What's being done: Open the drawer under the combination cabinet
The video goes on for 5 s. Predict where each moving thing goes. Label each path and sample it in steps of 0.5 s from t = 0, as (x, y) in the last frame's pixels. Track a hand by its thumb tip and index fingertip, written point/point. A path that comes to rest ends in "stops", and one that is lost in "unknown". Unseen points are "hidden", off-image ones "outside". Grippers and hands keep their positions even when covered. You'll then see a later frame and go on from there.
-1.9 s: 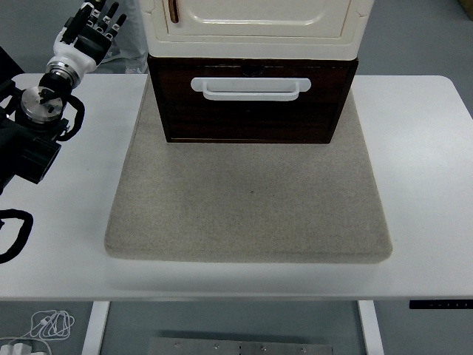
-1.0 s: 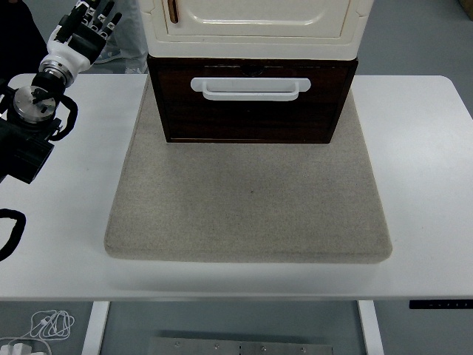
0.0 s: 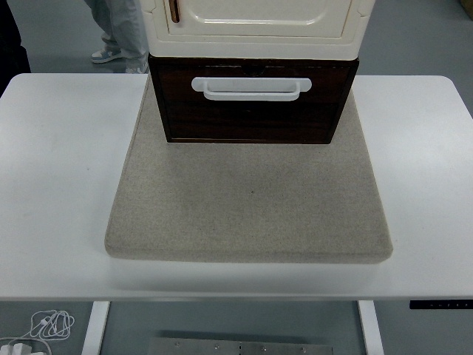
left robot hand: outside outside outside outside (190, 82)/(261, 16) (193, 94)/(253, 44) (198, 107)/(251, 64) (219, 118)/(265, 75) (235, 126)/(273, 82) (239, 127)/(273, 81) (241, 127)/(273, 82)

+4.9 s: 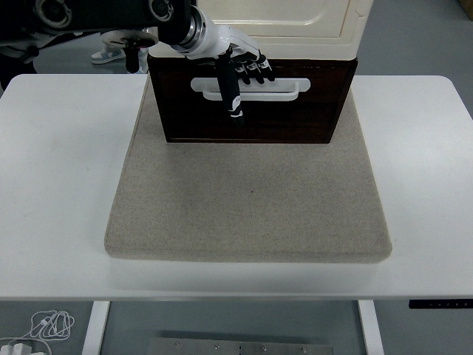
dark wooden drawer with white handle: (252, 87) (252, 87) (252, 87) (253, 88) (254, 92) (254, 96) (253, 98) (252, 99) (253, 101) (254, 103) (254, 105)
left robot hand: (241, 126)/(273, 80) (243, 134)/(276, 90) (242, 136)/(276, 92) (242, 139)/(276, 95) (244, 145)/(280, 101) (244, 150)/(283, 107) (239, 152)/(280, 112) (233, 155)/(277, 116) (232, 160)/(278, 121) (232, 166)/(280, 128) (229, 171)/(278, 133)

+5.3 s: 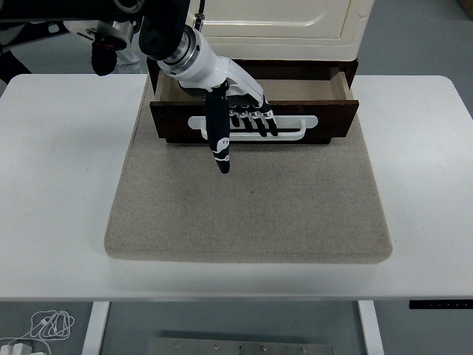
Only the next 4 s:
left robot hand: (225, 172)/(275, 135) (223, 177)/(276, 140) (230, 167)/(289, 128) (268, 118)/(339, 65) outside outside outside (53, 0)/(69, 0) (70, 0)/(86, 0)

